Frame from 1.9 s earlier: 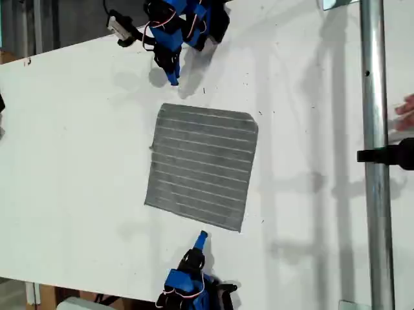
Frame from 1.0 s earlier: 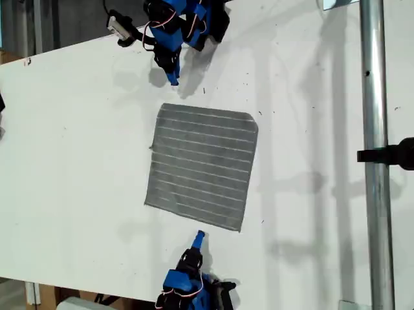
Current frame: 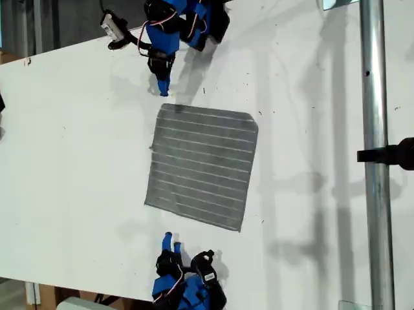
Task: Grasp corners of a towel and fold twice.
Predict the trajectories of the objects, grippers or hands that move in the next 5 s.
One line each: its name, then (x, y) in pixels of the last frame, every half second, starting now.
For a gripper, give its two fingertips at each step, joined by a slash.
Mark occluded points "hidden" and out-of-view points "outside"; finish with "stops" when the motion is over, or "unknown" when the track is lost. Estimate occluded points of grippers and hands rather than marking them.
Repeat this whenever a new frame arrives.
robot's left gripper: (174, 239)/(180, 246) (182, 234)/(182, 234) stops
robot's right gripper: (163, 93)/(165, 90) (197, 122)/(195, 119) (227, 133)/(223, 131) (223, 108)/(207, 89) (238, 112)/(224, 96) (237, 122)/(236, 122) (217, 142)/(217, 142) (214, 134)/(207, 123) (227, 113)/(213, 92) (237, 115)/(226, 100) (239, 123)/(239, 123)

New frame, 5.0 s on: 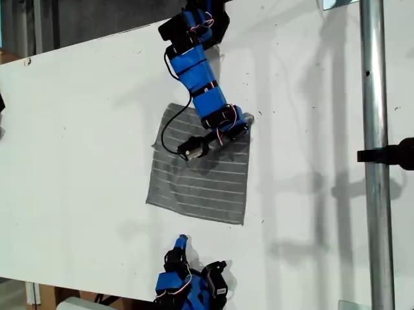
grey striped towel: (201, 164) (201, 164) (201, 164) (201, 164) (201, 164) (201, 164) (198, 165) (207, 168) (197, 167) (175, 162) (177, 160)
robot's left gripper: (184, 233)/(184, 233) (176, 237)/(176, 237) (205, 228)/(205, 228) (221, 227)/(203, 230) (220, 222)/(200, 229) (228, 217)/(213, 225) (232, 219)/(230, 220) (234, 223)/(234, 223) (201, 215)/(201, 215) (156, 205)/(156, 205) (165, 204)/(165, 205)
robot's right gripper: (239, 123)/(239, 123) (238, 127)/(238, 127) (238, 129)/(238, 129) (238, 130)/(238, 130) (239, 131)/(238, 130) (239, 131)/(238, 131) (238, 131)/(238, 131) (247, 135)/(247, 135) (219, 134)/(219, 134) (167, 118)/(167, 118) (172, 120)/(172, 120)

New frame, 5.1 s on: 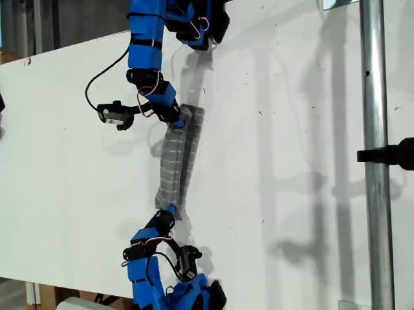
grey striped towel: (179, 160) (181, 161) (182, 160) (182, 160) (182, 161) (182, 163) (184, 161) (193, 107) (186, 127) (189, 131) (189, 132)
robot's left gripper: (173, 206)/(173, 206) (175, 213)/(165, 226) (161, 224)/(151, 242) (184, 231)/(184, 231) (192, 230)/(192, 230) stops
robot's right gripper: (181, 120)/(181, 120) (192, 117)/(187, 102) (187, 83)/(188, 61) (201, 76)/(209, 49) (190, 95)/(199, 76) (195, 112)/(199, 90) (183, 129)/(184, 127) (188, 71)/(188, 70) (175, 130)/(175, 128) (145, 121)/(148, 117) (176, 83)/(176, 82)

